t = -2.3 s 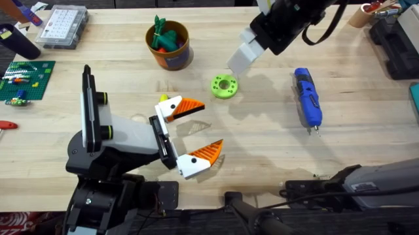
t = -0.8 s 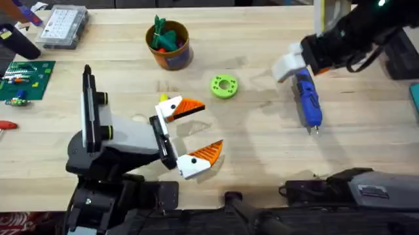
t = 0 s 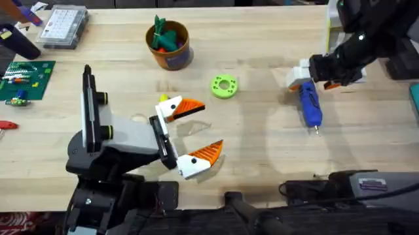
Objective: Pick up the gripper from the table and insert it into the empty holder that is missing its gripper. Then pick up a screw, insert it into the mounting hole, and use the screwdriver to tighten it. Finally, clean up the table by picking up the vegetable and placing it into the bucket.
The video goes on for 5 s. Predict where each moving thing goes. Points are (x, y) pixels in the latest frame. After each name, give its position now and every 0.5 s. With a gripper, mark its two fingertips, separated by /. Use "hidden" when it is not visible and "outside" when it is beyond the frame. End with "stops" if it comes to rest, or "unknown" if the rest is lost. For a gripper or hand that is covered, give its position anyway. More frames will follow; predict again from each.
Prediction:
blue electric screwdriver: (308, 99) (308, 99) (308, 99) (307, 99) (306, 99) (306, 99) (307, 82) (304, 28) (269, 5) (235, 4) (233, 8)
left gripper with orange fingers: (205, 106)/(223, 139) (205, 106)/(223, 139) (209, 114)/(217, 127) (211, 116)/(216, 125) (213, 118)/(215, 123) stops
right gripper with orange fingers: (290, 91)/(325, 89) (293, 87)/(326, 85) (292, 87)/(325, 85) (293, 91)/(321, 88) (295, 95)/(316, 92) (295, 98)/(313, 94) (297, 76)/(314, 75) outside outside outside outside

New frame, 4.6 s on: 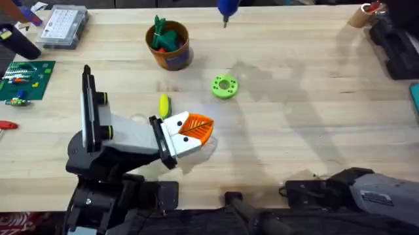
blue electric screwdriver: (228, 4) (234, 9) (214, 18) (190, 25) (171, 29) (162, 33) (156, 36) (156, 38) (158, 42) (159, 46) (158, 50)
right gripper with orange fingers: outside outside (201, 1)/(208, 0) (181, 7)/(187, 0) (155, 16)/(161, 0) (142, 23)/(151, 0) (133, 26)/(144, 0) (132, 28)/(144, 3) (139, 43)/(151, 11) (145, 55)/(154, 20) (147, 63)/(153, 29)

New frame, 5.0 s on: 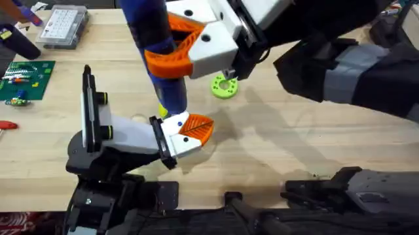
blue electric screwdriver: (158, 50) (158, 51) (155, 55) (158, 59) (160, 61) (160, 62) (159, 62) (158, 63) stops
right gripper with orange fingers: (147, 63)/(153, 29) (147, 63)/(153, 30) (144, 69)/(150, 35) (148, 75)/(153, 43) (149, 77)/(154, 45) (149, 78)/(155, 46) (149, 78)/(154, 46) (148, 79)/(153, 47) (148, 79)/(153, 49) stops

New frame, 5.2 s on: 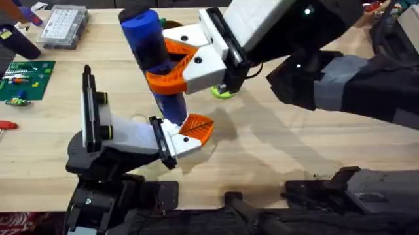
blue electric screwdriver: (156, 66) (156, 66) (166, 42) (180, 25) (215, 38) (268, 44) (278, 65) (286, 82) stops
left gripper with orange fingers: (213, 119)/(214, 121) (213, 119)/(214, 121) (214, 120)/(214, 122) (214, 120)/(215, 122) (214, 121)/(215, 123) (214, 121)/(215, 123) (214, 121)/(215, 123) (214, 121)/(215, 123) (214, 121)/(215, 123) (214, 121)/(215, 123) (201, 110)/(214, 127)
right gripper with orange fingers: (147, 81)/(151, 52) (147, 82)/(151, 52) (152, 44)/(161, 24) (158, 0)/(172, 0) (200, 39)/(212, 24) (250, 52)/(262, 40) (260, 74)/(268, 60) (267, 93)/(274, 71) (262, 75)/(274, 44) (256, 56)/(274, 16) (271, 68)/(298, 28)

